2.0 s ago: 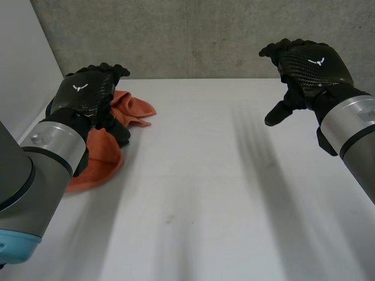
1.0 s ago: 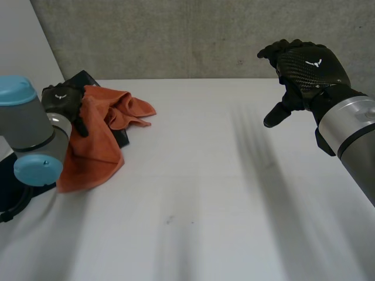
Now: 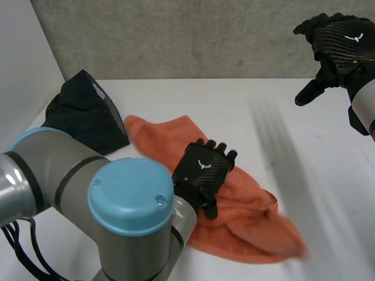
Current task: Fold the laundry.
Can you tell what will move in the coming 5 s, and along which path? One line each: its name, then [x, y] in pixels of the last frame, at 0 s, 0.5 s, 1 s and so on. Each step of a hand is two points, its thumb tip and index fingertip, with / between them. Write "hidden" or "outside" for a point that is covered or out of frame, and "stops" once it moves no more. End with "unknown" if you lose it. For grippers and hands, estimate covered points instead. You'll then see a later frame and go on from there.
orange towel: [214, 196] [223, 196] [223, 195] [199, 127] [197, 145] [205, 166] [209, 174] [209, 174] [194, 165] [188, 157] [180, 154]
left robot hand: [212, 215]/[233, 154] [149, 148]/[165, 98] [144, 144]/[155, 120] [120, 94]/[127, 77] [113, 113]/[119, 90] [116, 150]/[120, 109] [107, 193]/[116, 150] [113, 195]/[123, 169] [115, 129]/[119, 111] [126, 95]/[128, 78] [117, 90]/[117, 73]
right robot hand: [298, 102]/[295, 32] [265, 190]/[240, 138] [251, 185]/[241, 161] [275, 127]/[262, 108] [300, 109]/[283, 86] [279, 119]/[264, 75] [267, 196]/[243, 144] [276, 228]/[251, 175] [276, 224]/[256, 172] [233, 229]/[225, 172] [258, 182]/[248, 154]

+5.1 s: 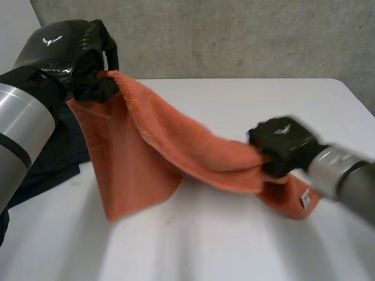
orange towel: [179, 153] [202, 170] [225, 186] [227, 187] [223, 183] [223, 186] [223, 185] [222, 184] [219, 183] [213, 182] [211, 182]
left robot hand: [114, 90]/[114, 73] [119, 116]/[119, 100] [124, 142]/[125, 128] [123, 145]/[123, 131] [119, 142]/[120, 128] [111, 142]/[112, 126] [111, 132]/[112, 117] [111, 128]/[112, 113] [110, 127]/[111, 113] [112, 136]/[112, 122] [112, 141]/[113, 127]
right robot hand: [267, 170]/[255, 149] [274, 188]/[260, 152] [281, 206]/[265, 155] [307, 199]/[293, 157] [337, 186]/[326, 159] [332, 181]/[320, 165] [301, 225]/[283, 177] [272, 224]/[259, 186] [273, 201]/[265, 183] [289, 166]/[282, 154] [286, 175]/[273, 135]

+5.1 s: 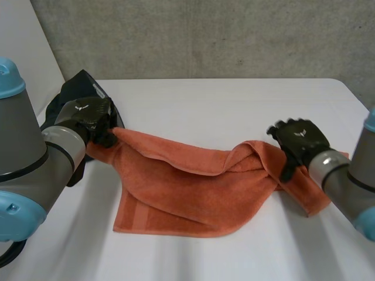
orange towel: [211, 183] [214, 183] [216, 183] [215, 175] [230, 107] [234, 77] [229, 63] [222, 50] [215, 38] [205, 98] [207, 170]
left robot hand: [112, 142]/[114, 128] [113, 144]/[114, 130] [114, 146]/[115, 132] [98, 136]/[98, 121] [110, 48]/[113, 34] [110, 74]/[112, 59] outside outside outside [116, 143]/[118, 124] [97, 201]/[106, 178]
right robot hand: [284, 179]/[270, 132] [296, 182]/[286, 149] [308, 186]/[303, 166] outside outside [338, 70]/[331, 49] outside outside outside [301, 134]/[291, 119] [338, 187]/[328, 176]

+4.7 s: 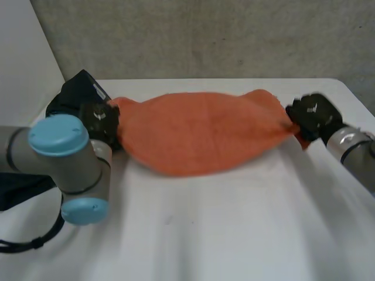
orange towel: [200, 130] [211, 196] [220, 187] [221, 187] [219, 176] [216, 162] [214, 157] [215, 165] [226, 52] [210, 102] [214, 160]
left robot hand: [116, 143]/[118, 124] [84, 240]/[98, 214] [95, 196]/[105, 173] [101, 208]/[118, 158] [91, 191]/[105, 144] [76, 166]/[87, 132] [72, 145]/[81, 120] [86, 129]/[95, 109] outside [117, 142]/[117, 123] [90, 193]/[100, 170]
right robot hand: [301, 134]/[291, 119] [363, 223]/[353, 214] [361, 198]/[337, 178] [341, 196]/[322, 178] [348, 174]/[331, 157] [362, 146]/[347, 131] [371, 121]/[358, 109] [372, 102]/[362, 94] outside [321, 125]/[313, 114] [355, 180]/[346, 172]

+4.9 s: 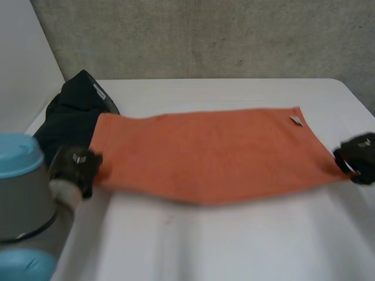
orange towel: [212, 155] [221, 183] [220, 176] [219, 170] [218, 165] [228, 167] [254, 172] [244, 173] [228, 176] stops
left robot hand: [88, 193]/[97, 170] [100, 191]/[111, 167] [104, 182]/[114, 147] [109, 173]/[117, 126] [113, 173]/[120, 117] [113, 176]/[118, 120] [113, 179]/[117, 123] [113, 177]/[118, 120] [138, 165]/[146, 108] [152, 172]/[162, 115] [162, 184]/[172, 127]
right robot hand: [354, 179]/[346, 172] [357, 184]/[347, 174] [350, 179]/[336, 159] [343, 175]/[326, 144] [336, 183]/[318, 147] [357, 174]/[348, 151] outside [234, 157]/[205, 136] [223, 175]/[190, 137] [257, 177]/[234, 148] [304, 175]/[294, 162]

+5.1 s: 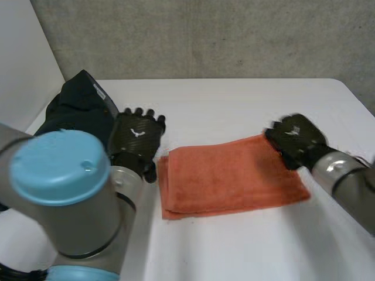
orange towel: [230, 178] [230, 178] [230, 178] [227, 178] [196, 184] stops
left robot hand: [151, 180]/[162, 118] [128, 177]/[132, 117] [135, 184]/[140, 125] [134, 186]/[138, 127] [128, 180]/[131, 120] [178, 176]/[179, 119] [174, 216]/[172, 163] [183, 190]/[190, 131] [192, 163]/[208, 98] [192, 162]/[211, 97] [190, 164]/[209, 100]
right robot hand: [289, 166]/[268, 135] [238, 167]/[214, 120] [305, 208]/[287, 176] [294, 177]/[279, 154] [190, 210]/[158, 188] [213, 180]/[192, 132] [224, 204]/[205, 162] [227, 214]/[209, 168] [230, 225]/[213, 174] [231, 219]/[220, 171] [230, 207]/[226, 172]

